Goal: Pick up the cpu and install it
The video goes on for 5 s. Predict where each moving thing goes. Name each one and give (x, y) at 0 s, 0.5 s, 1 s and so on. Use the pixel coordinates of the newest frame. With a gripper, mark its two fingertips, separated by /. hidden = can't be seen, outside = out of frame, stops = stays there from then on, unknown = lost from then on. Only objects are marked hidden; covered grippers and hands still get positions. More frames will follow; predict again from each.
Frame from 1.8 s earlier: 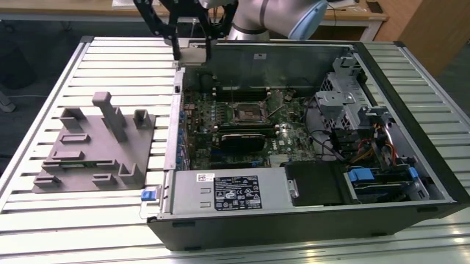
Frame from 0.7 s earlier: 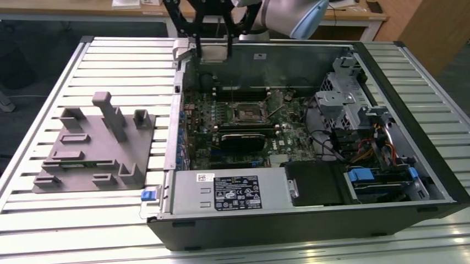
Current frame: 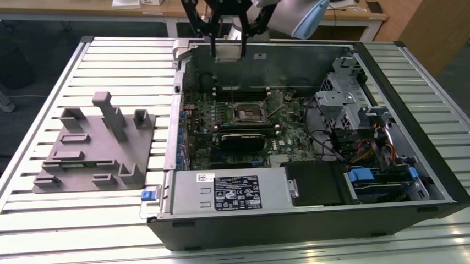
square silver CPU: (228, 53) (238, 52) (248, 52) (257, 52) (265, 52) stops
gripper: (238, 64)/(214, 65) (247, 63)/(224, 64) (257, 63)/(234, 63) (268, 63)/(245, 63) (274, 62)/(251, 63) (275, 63)/(251, 63) (275, 63)/(252, 63) (275, 64)/(252, 63) stops

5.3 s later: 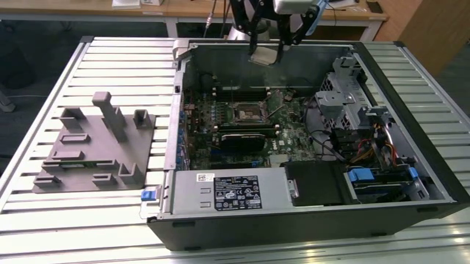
gripper: (275, 69)/(253, 62) (275, 70)/(253, 62) (274, 71)/(254, 62) (274, 72)/(255, 62) (273, 73)/(255, 63) (272, 74)/(256, 63) (271, 75)/(257, 63) (270, 77)/(257, 63) (270, 78)/(258, 64) stops

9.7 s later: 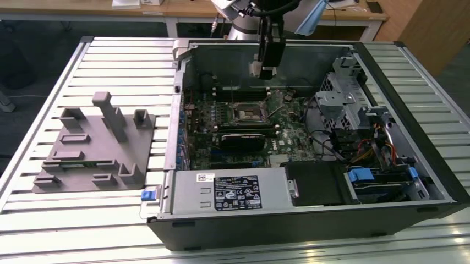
square silver CPU: (263, 69) (263, 69) (263, 70) (262, 71) (262, 73) (261, 75) (261, 78) (260, 80) stops
gripper: (264, 86)/(262, 71) (264, 87)/(262, 72) (264, 87)/(262, 72) (265, 87)/(261, 73) (265, 89)/(260, 74) (264, 91)/(260, 77) (264, 93)/(260, 79) (264, 95)/(259, 81) stops

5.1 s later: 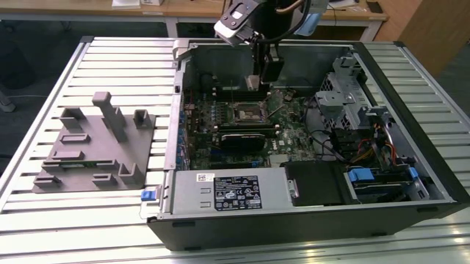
square silver CPU: (258, 83) (258, 85) (258, 86) (258, 87) (257, 88) (257, 89) (257, 90) stops
gripper: (262, 97)/(258, 83) (261, 98)/(257, 84) (261, 100)/(257, 86) (261, 101)/(257, 87) (261, 102)/(256, 88) (260, 103)/(256, 89) (260, 103)/(256, 89) stops

